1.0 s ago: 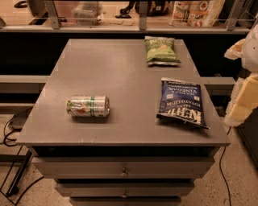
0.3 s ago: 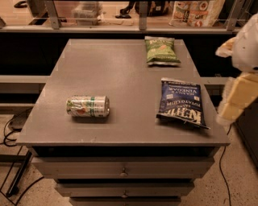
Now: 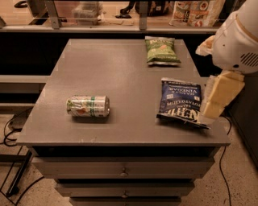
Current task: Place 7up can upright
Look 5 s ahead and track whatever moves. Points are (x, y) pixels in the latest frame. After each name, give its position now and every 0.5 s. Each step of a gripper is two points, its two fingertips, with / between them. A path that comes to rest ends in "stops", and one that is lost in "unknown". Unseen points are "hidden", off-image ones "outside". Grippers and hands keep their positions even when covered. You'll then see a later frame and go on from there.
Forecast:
green and silver 7up can: (88, 106) (88, 106) (88, 106) (88, 106) (88, 106) (88, 106) (88, 106) (88, 106) (88, 106) (86, 105) (86, 101)
robot gripper: (205, 121)/(198, 52) (179, 119)/(169, 50) (156, 116)/(146, 50) (133, 112)/(125, 49) (116, 112)/(109, 51) (102, 114)/(95, 56) (87, 120)/(79, 64) (86, 125)/(79, 74) (88, 130)/(80, 80) (86, 122)/(82, 97) (84, 116)/(82, 97)

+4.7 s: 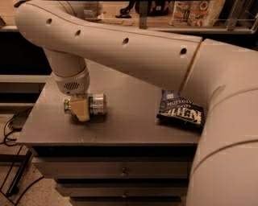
green and silver 7up can: (85, 104) (86, 99) (87, 96) (88, 95) (89, 93) (86, 88) (85, 86) (86, 86) (87, 87) (89, 89) (87, 93)
robot gripper: (84, 120)/(81, 100) (84, 114)/(83, 95) (84, 111)/(83, 91) (84, 109)/(82, 88) (83, 107)/(82, 85) (79, 102)/(82, 78) (77, 99)/(82, 76) (77, 99)/(83, 76) (78, 99)/(84, 75) (78, 100)/(85, 77) (77, 103)/(83, 81)

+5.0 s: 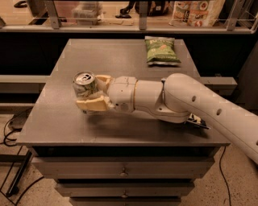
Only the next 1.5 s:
green and silver 7up can: (87, 93) (84, 96) (82, 97) (80, 97)
robot gripper: (77, 103)/(83, 81) (74, 106)/(80, 83) (71, 107)/(78, 84) (68, 107)/(76, 85)

